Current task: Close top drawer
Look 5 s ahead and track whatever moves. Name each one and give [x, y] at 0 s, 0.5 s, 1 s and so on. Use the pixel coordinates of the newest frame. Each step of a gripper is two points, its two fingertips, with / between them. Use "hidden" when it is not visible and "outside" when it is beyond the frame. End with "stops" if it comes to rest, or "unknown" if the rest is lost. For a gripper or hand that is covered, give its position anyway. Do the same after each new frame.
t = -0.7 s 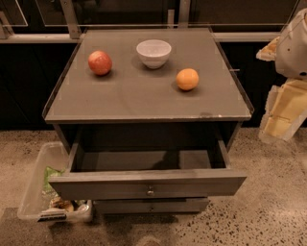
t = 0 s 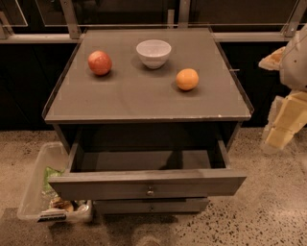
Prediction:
robot gripper with yellow fingers: [260, 65]/[269, 149] [258, 99]/[251, 191] [233, 146]/[221, 225] [205, 188]/[195, 244] [194, 210]/[187, 244] [190, 221]/[187, 236] [188, 212]/[188, 217] [188, 204]/[187, 209] [188, 197]/[187, 201] [186, 189]/[185, 192] [180, 179]/[179, 182]

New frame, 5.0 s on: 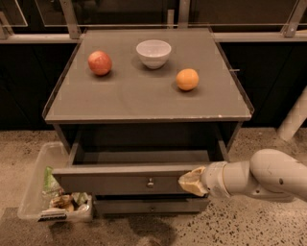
gray top drawer: [148, 162] [148, 160] [148, 158] [148, 156] [148, 155] [148, 154] stops
robot gripper with yellow fingers: [180, 179]/[179, 182] [175, 174]/[174, 177] [170, 167]/[169, 171] [166, 162]/[165, 165] [165, 161]/[164, 164] [164, 160]/[163, 163] [161, 158]/[160, 161] [158, 155]/[157, 159] [169, 161]/[168, 164] [179, 166]/[178, 169] [178, 166]/[177, 169]

